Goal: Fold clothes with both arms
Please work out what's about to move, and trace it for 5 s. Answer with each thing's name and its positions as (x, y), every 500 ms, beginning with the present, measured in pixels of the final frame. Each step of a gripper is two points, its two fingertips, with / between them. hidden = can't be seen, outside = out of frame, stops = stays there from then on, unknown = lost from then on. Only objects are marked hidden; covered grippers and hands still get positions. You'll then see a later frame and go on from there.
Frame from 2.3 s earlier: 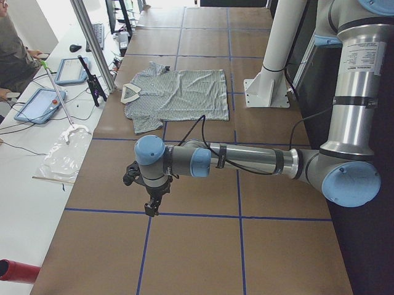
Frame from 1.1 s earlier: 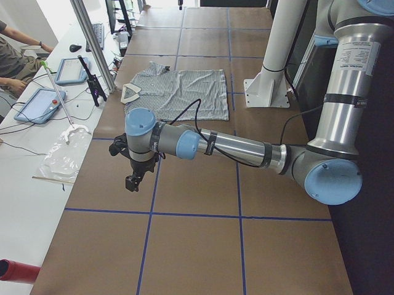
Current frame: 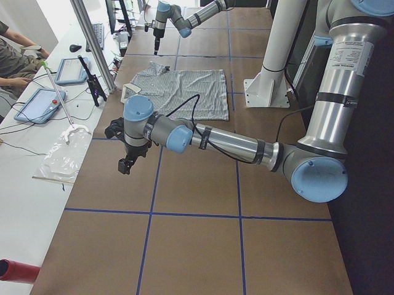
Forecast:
robot's left gripper: (127, 172)/(143, 157) (126, 170)/(142, 155) (126, 170)/(141, 155) (126, 170)/(141, 155) (125, 169)/(140, 154) (125, 169)/(140, 154) (125, 172)/(140, 157) (125, 171)/(140, 156) (125, 164)/(140, 149) (135, 134)/(142, 119) (143, 130)/(144, 117)
robot's right gripper: (155, 59)/(155, 54) (154, 66)/(154, 60) (153, 67)/(153, 63) (153, 66)/(153, 66) (152, 66)/(152, 66) (154, 64)/(154, 64) (154, 74)/(154, 74) (149, 80)/(149, 80) (149, 82)/(149, 77) (160, 70)/(162, 64) (173, 47)/(174, 42)

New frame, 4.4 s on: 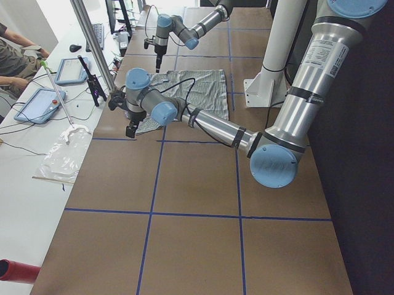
robot's left gripper: (133, 138)/(141, 123) (143, 129)/(145, 115) (139, 134)/(140, 122) (137, 136)/(138, 124) (136, 136)/(137, 126) (136, 133)/(136, 130) (136, 126)/(136, 126) (142, 107)/(142, 107) (148, 95)/(148, 95) (146, 96)/(146, 91) (160, 98)/(159, 86)
robot's right gripper: (158, 74)/(159, 67) (172, 50)/(173, 44) (177, 42)/(176, 37) stops

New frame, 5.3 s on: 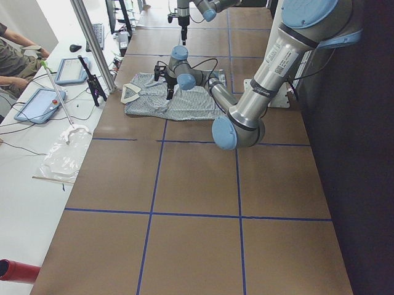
robot's left gripper: (170, 100)/(171, 88) (184, 107)/(186, 94) (186, 109)/(187, 96) (185, 110)/(187, 97) (186, 110)/(187, 97) (186, 109)/(188, 97) (201, 113)/(200, 100) (228, 116)/(223, 105) (231, 121)/(226, 111) (231, 122)/(226, 113) (230, 123)/(225, 114)
robot's right gripper: (187, 47)/(188, 42) (205, 62)/(207, 57) (217, 71)/(219, 65) (221, 73)/(222, 67) (222, 73)/(223, 69) (222, 71)/(222, 71) (220, 67)/(220, 67) stops

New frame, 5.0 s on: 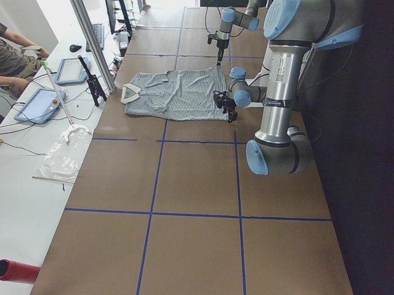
striped polo shirt: (178, 95) (178, 95) (178, 94) (180, 93) (183, 91) (185, 91) (184, 92) (184, 94) (183, 95) stops
robot's left gripper: (230, 123)/(225, 114) (229, 123)/(225, 116) (227, 119)/(227, 118) (228, 113)/(227, 113) (240, 98)/(240, 98) (253, 88)/(253, 88) (231, 89)/(231, 88) (204, 97)/(204, 97) (180, 107)/(180, 107) (169, 113)/(169, 113) (166, 112)/(166, 112)
robot's right gripper: (219, 66)/(219, 66) (219, 66)/(219, 66) (219, 65)/(219, 65) (220, 63)/(220, 63) (232, 55)/(232, 55) (237, 49)/(237, 49) (215, 57)/(215, 57) (187, 58)/(187, 58) (171, 62)/(171, 62) (161, 66)/(161, 66) (158, 67)/(158, 67)

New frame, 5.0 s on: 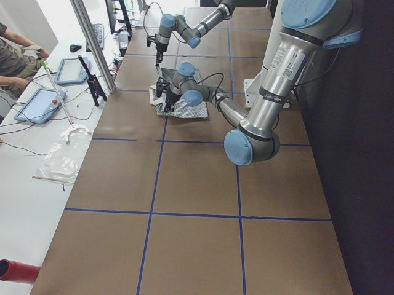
striped polo shirt: (180, 95) (180, 95) (180, 96) (180, 96) (180, 96) (180, 96) (180, 96) (180, 96) (181, 95) (182, 93) (189, 90)
robot's left gripper: (166, 112)/(166, 112) (165, 110)/(165, 109) (165, 110)/(165, 109) (166, 113)/(165, 103) (167, 109)/(166, 97) (168, 107)/(167, 94) stops
robot's right gripper: (158, 67)/(158, 67) (158, 67)/(158, 67) (159, 68)/(158, 67) (162, 70)/(161, 64) (178, 68)/(176, 62) (191, 71)/(189, 66) (194, 72)/(193, 67) (196, 73)/(195, 70) (196, 72)/(196, 72) (199, 69)/(199, 69) (213, 62)/(213, 62)

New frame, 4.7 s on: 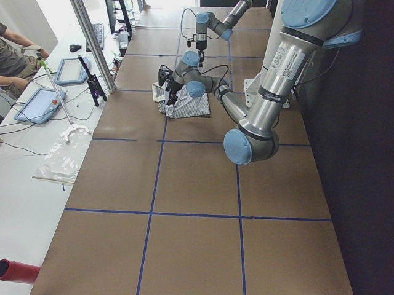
striped polo shirt: (183, 93) (193, 87) (203, 82) (213, 76) (213, 75) (212, 75) (211, 75) (210, 75) (209, 75) (205, 78) (198, 83)
robot's left gripper: (168, 105)/(167, 92) (169, 104)/(168, 91) (172, 101)/(171, 88) (195, 101)/(192, 88) (226, 100)/(220, 90) (228, 100)/(222, 91) (230, 101)/(224, 92) (228, 98)/(226, 95) (226, 97)/(226, 96) (209, 97)/(209, 97) (179, 103)/(179, 103)
robot's right gripper: (204, 66)/(204, 66) (224, 58)/(224, 58) (240, 52)/(240, 52) (233, 55)/(230, 53) (220, 54)/(216, 50) (214, 51)/(211, 47) (213, 51)/(210, 46) (213, 50)/(210, 46) stops

